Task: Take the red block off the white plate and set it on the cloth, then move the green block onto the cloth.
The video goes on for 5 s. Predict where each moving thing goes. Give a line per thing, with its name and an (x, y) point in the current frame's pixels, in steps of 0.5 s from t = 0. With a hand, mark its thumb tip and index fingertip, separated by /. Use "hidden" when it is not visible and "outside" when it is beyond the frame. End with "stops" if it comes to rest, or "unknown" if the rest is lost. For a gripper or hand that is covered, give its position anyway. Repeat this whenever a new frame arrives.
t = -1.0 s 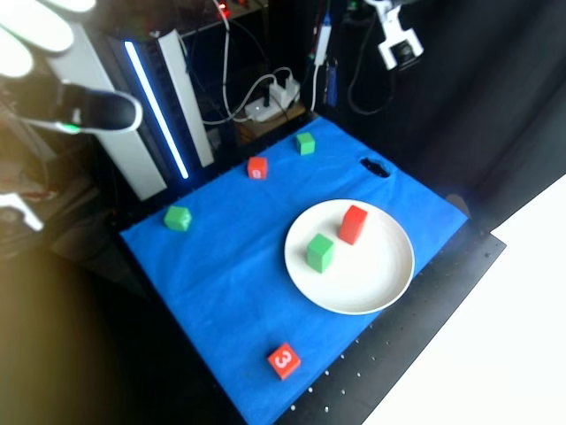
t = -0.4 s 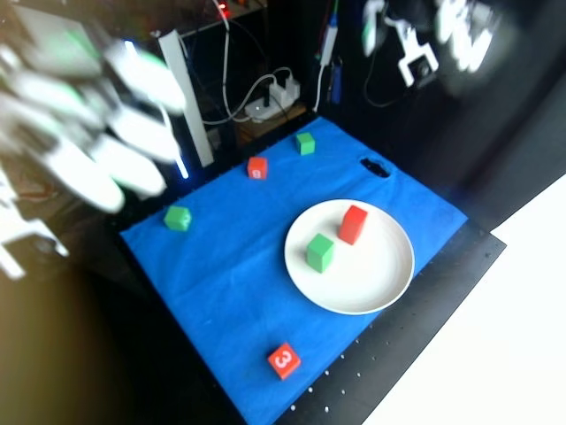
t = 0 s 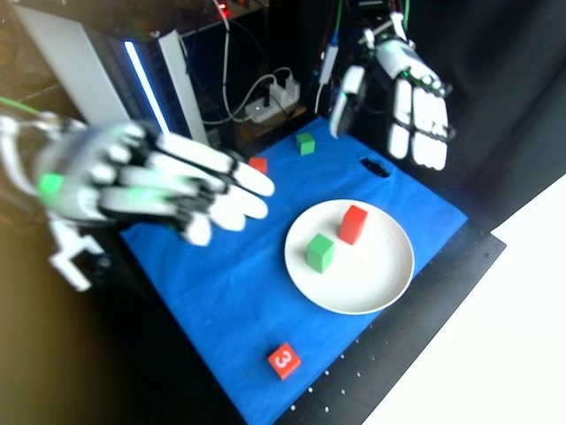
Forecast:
red rectangular block: (353, 224) (353, 224) (353, 224) (353, 224) (355, 224) (343, 185) (331, 154) (317, 152) (318, 156) stops
left robot hand: (237, 168)/(272, 190) (250, 184)/(285, 205) (252, 189)/(287, 211) (250, 190)/(283, 212) (249, 191)/(280, 213) (249, 192)/(280, 214) (249, 192)/(281, 215) (250, 191)/(283, 214) (250, 191)/(281, 213) (262, 203)/(295, 223) (284, 221)/(321, 234)
right robot hand: (335, 135)/(397, 157) (337, 178)/(385, 213) (329, 200)/(367, 243) (333, 212)/(357, 251) (347, 212)/(355, 237) (335, 173)/(341, 193) (323, 142)/(327, 157) (309, 142)/(311, 157) (294, 138)/(311, 163) (309, 135)/(342, 166) (340, 135)/(381, 167)

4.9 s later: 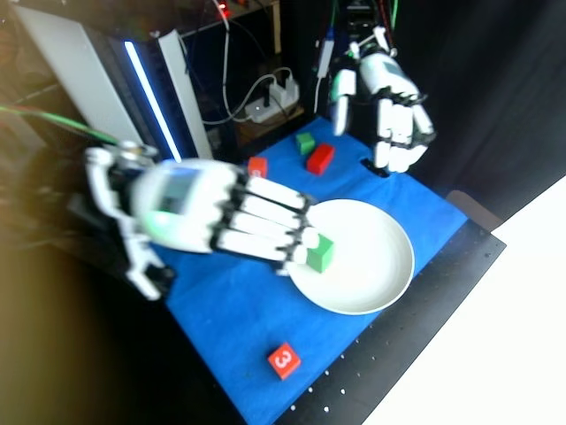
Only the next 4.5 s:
green rectangular block: (320, 252) hidden hidden hidden hidden (279, 214) (249, 198) (241, 194) (255, 193) (270, 193)
left robot hand: (278, 218)/(315, 235) (310, 234)/(343, 232) (311, 245)/(347, 245) (310, 251)/(333, 249) (308, 225)/(338, 221) (264, 210)/(291, 203) (235, 196)/(264, 189) (227, 192)/(255, 184) (229, 185)/(260, 184) (231, 178)/(265, 183)
right robot hand: (339, 134)/(380, 166) (346, 140)/(386, 170) (346, 139)/(384, 170) (348, 139)/(381, 169) (349, 138)/(384, 168) (350, 133)/(386, 160) (350, 133)/(383, 159) (350, 133)/(383, 159) (352, 131)/(385, 156) (353, 129)/(388, 153)

